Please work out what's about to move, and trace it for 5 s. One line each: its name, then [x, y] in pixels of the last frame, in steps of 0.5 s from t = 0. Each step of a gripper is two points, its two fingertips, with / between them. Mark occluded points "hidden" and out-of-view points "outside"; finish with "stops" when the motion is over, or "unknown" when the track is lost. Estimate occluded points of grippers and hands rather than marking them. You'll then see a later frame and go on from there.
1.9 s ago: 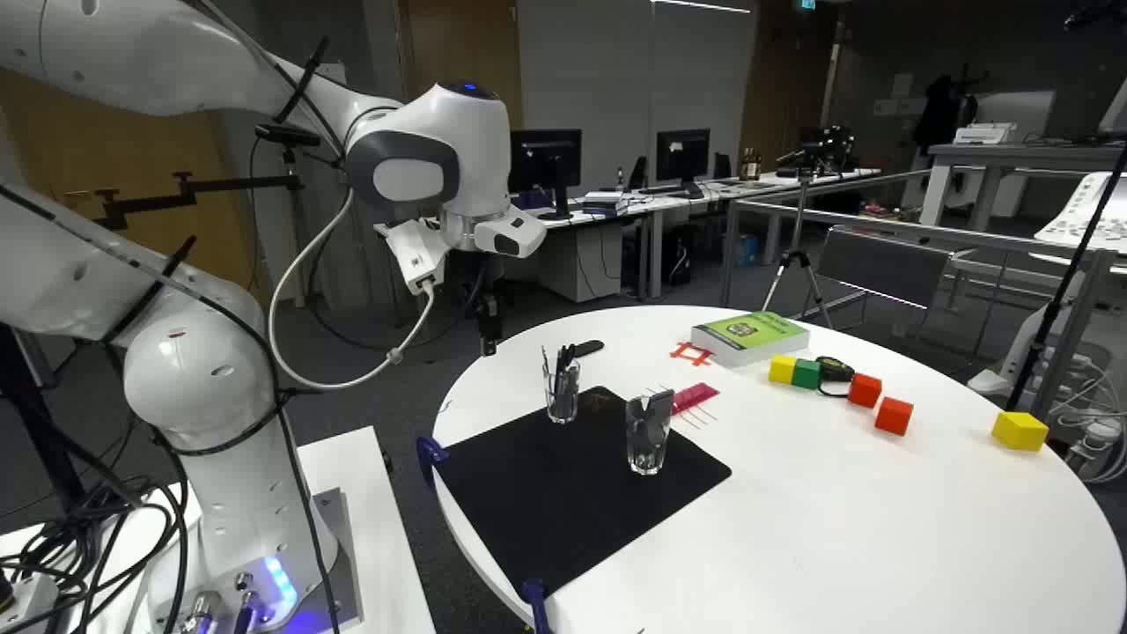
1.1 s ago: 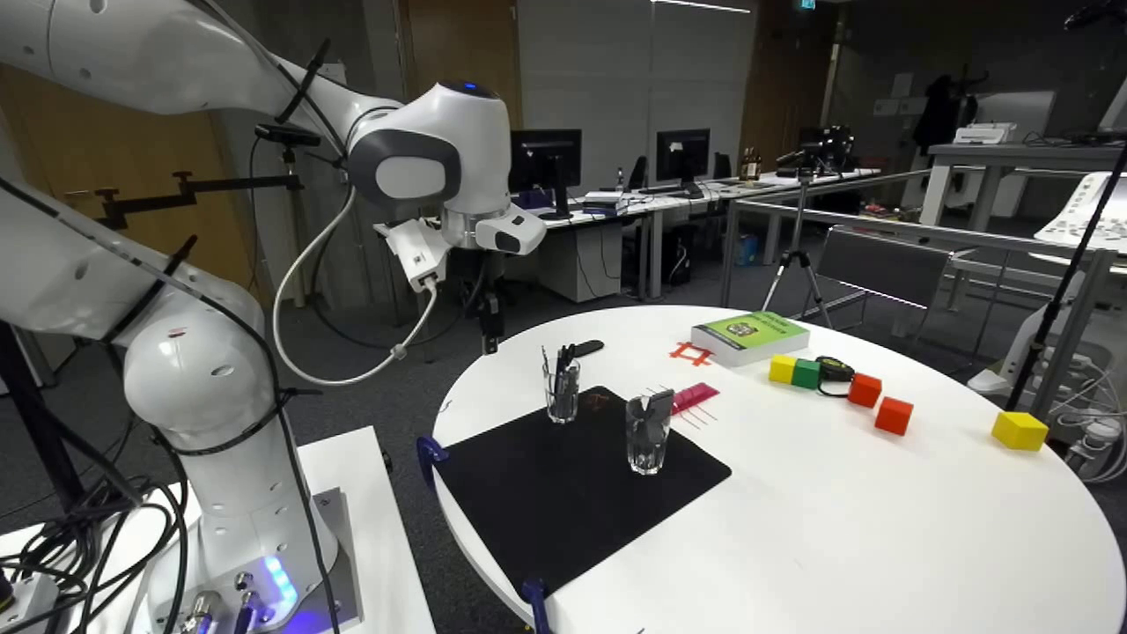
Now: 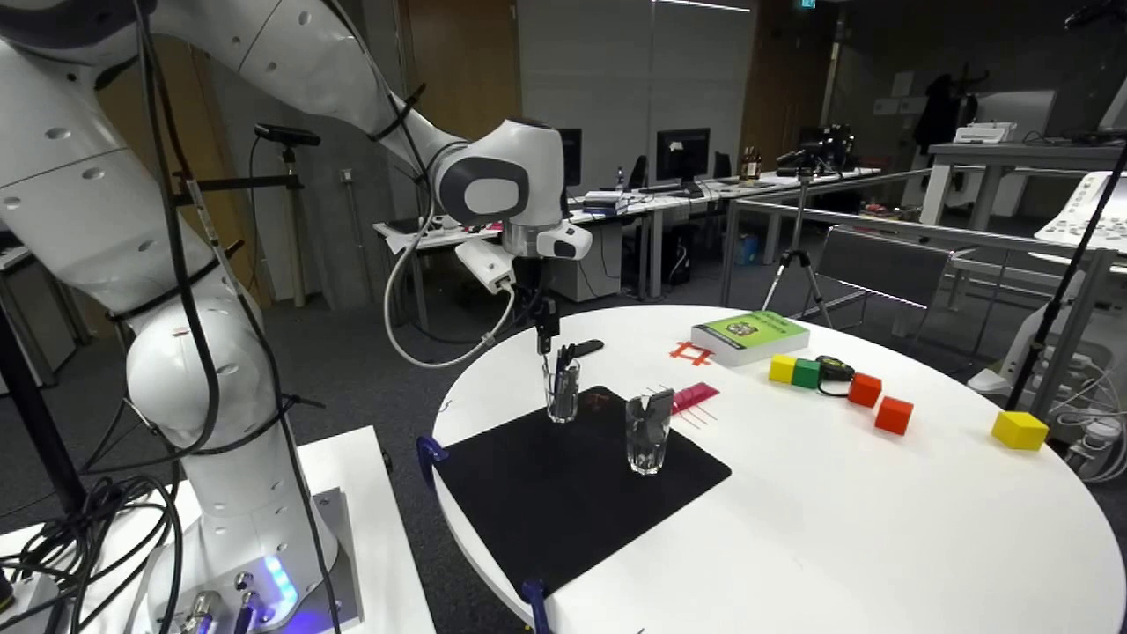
gripper: [545, 353]/[522, 328] [569, 355]/[545, 331] [584, 360]/[560, 337] [591, 356]/[569, 333] [583, 357]/[563, 332] [568, 362]/[551, 337] [567, 362]/[550, 338] [568, 364]/[551, 341] [565, 366]/[551, 347] [560, 364]/[556, 359] [559, 360]/[557, 358]

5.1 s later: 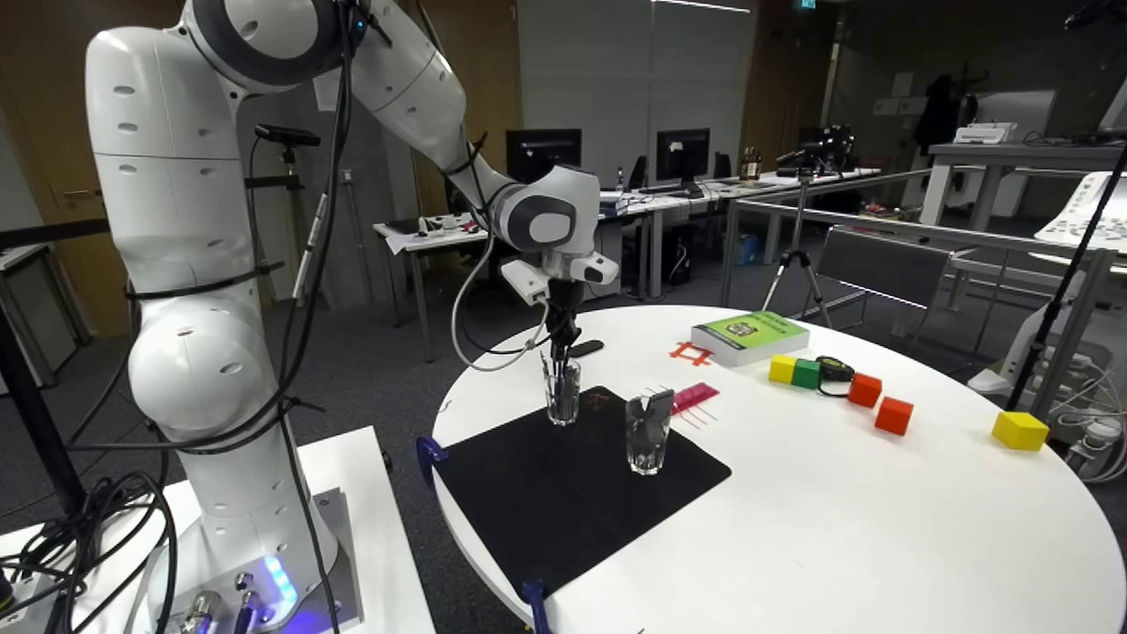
blue pen: [562, 379] [562, 365] [561, 336] [555, 313] [546, 296] [557, 293] [593, 308] [624, 327] [636, 347] [641, 360] [641, 372]
gripper: [559, 360]/[557, 358] [560, 350]/[558, 348] [560, 317]/[558, 315] [550, 285]/[548, 284] [534, 259]/[532, 258] [551, 261]/[549, 260] [585, 275]/[583, 274] [619, 292]/[617, 290] [632, 316]/[630, 314] [636, 322]/[634, 320] [638, 333]/[636, 330]

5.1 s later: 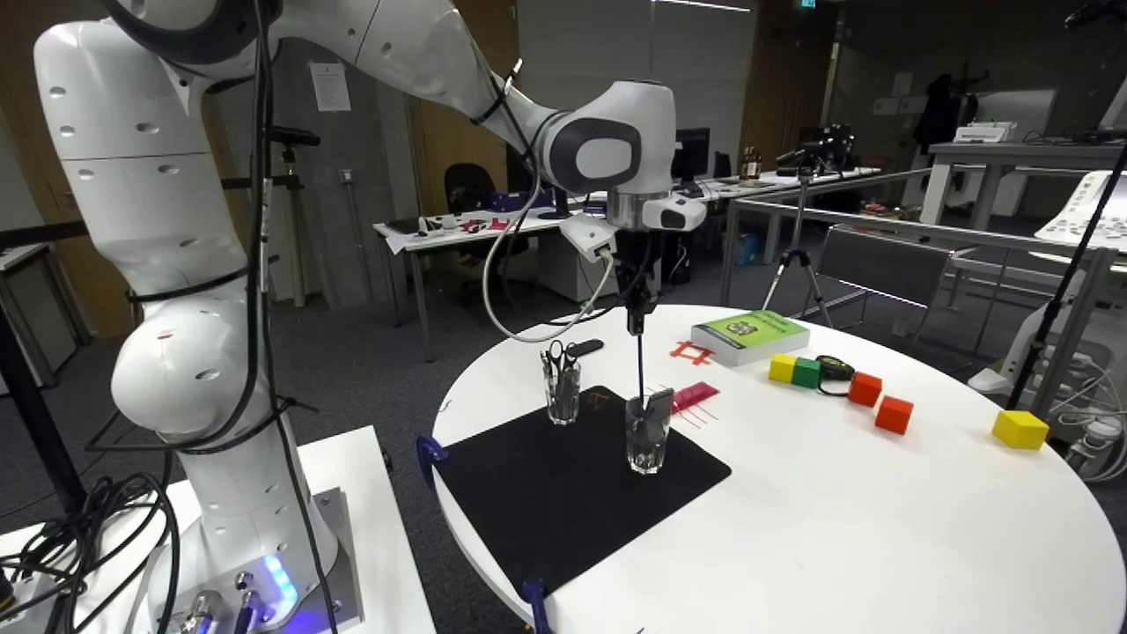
blue pen: [641, 375] [640, 390] [645, 403] [646, 412] [643, 414] stops
gripper: [638, 336]/[636, 333] [637, 351]/[635, 348] [644, 366]/[642, 363] [646, 373]/[644, 371] [646, 375]/[640, 367] [652, 377]/[636, 353] [641, 356]/[622, 329] [616, 334]/[599, 308] [601, 329]/[588, 304] [585, 329]/[575, 305] [573, 342]/[568, 318]

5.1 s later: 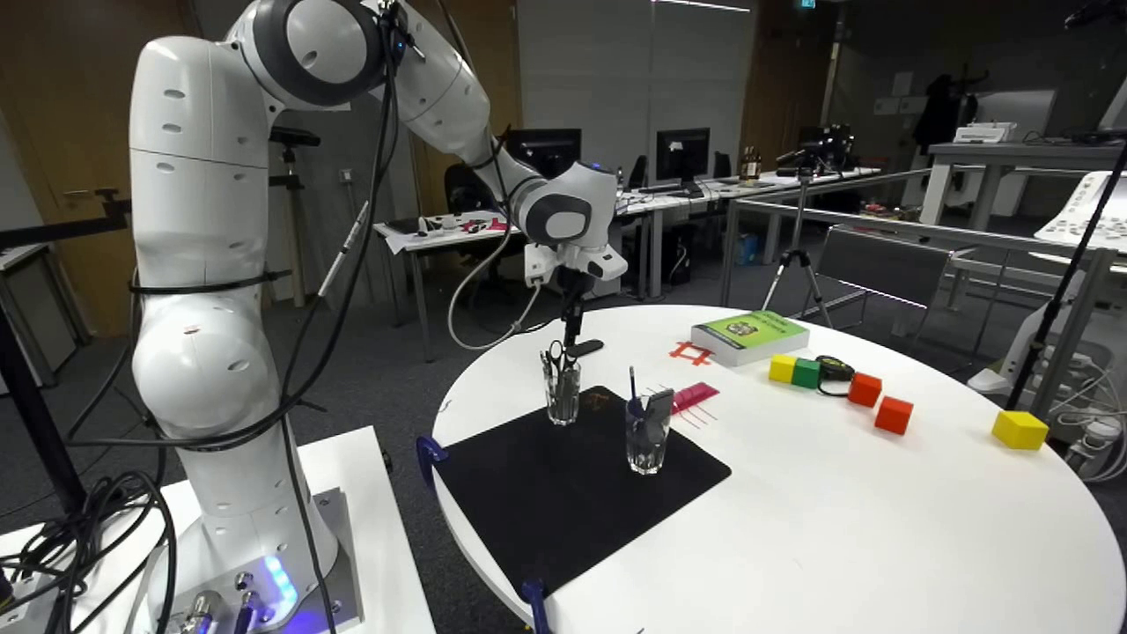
black-handled scissors: [560, 375] [560, 375] [560, 375] [561, 374] [562, 372] [563, 367] [561, 354] [560, 337] [562, 317] [571, 306] [583, 303]
gripper: [570, 346]/[566, 322] [563, 363]/[561, 341] [566, 370]/[563, 351] [568, 367]/[567, 360] [569, 366]/[569, 363] [573, 357]/[573, 355] [574, 342]/[573, 340] [566, 323]/[565, 321] [569, 307]/[568, 305] [578, 295]/[577, 293] [590, 289]/[589, 287]

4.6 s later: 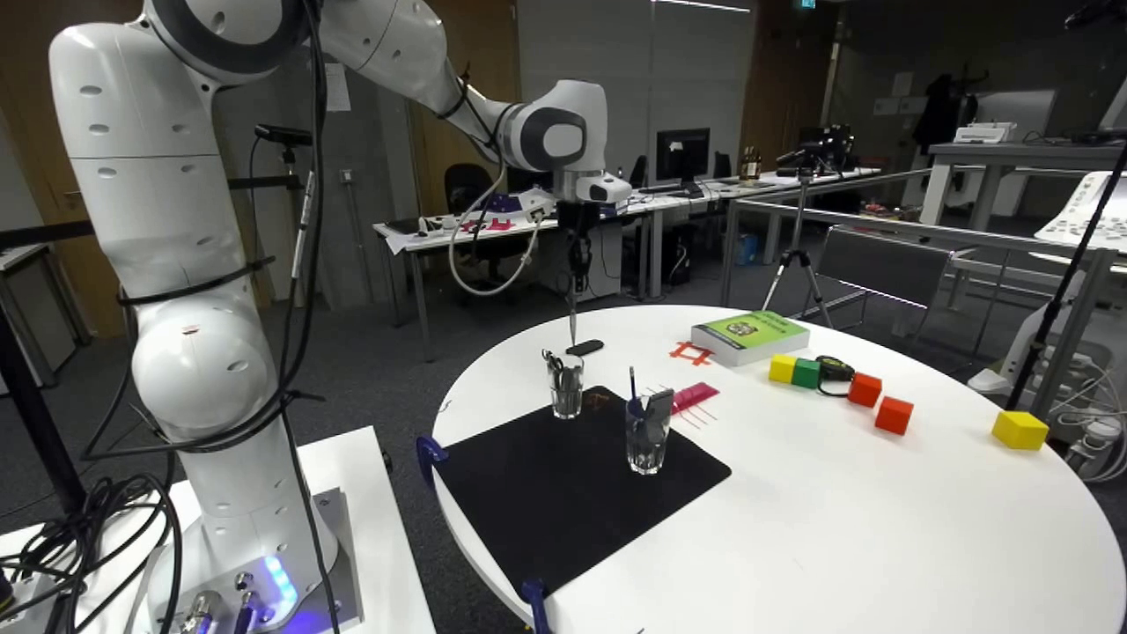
black-handled scissors: [574, 305] [586, 303] [599, 308] [618, 319] [632, 327] [645, 332] [644, 345] [640, 359] [640, 374] [645, 390] [648, 402]
gripper: [580, 294]/[579, 292] [592, 288]/[591, 286] [608, 296]/[608, 293] [627, 307]/[627, 305] [643, 317]/[642, 314] [656, 317]/[655, 314] [656, 327]/[655, 324] [650, 344]/[649, 341] [646, 361]/[645, 358] [660, 374]/[659, 371] [663, 388]/[661, 385]

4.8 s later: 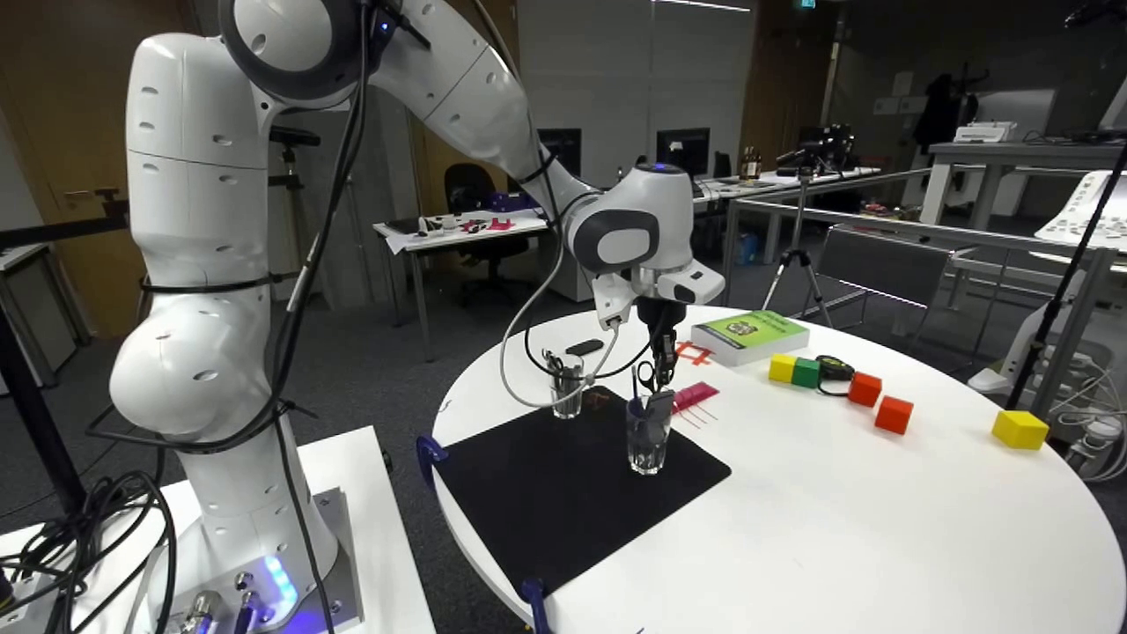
gripper: [664, 384]/[663, 380] [660, 389]/[659, 386] [656, 393]/[655, 389] [658, 398]/[653, 384] [663, 386]/[653, 356] [652, 336]/[639, 309] [621, 309]/[610, 282] [590, 310]/[580, 284] [576, 317]/[571, 290] [556, 331]/[558, 304] [531, 338]/[538, 313]

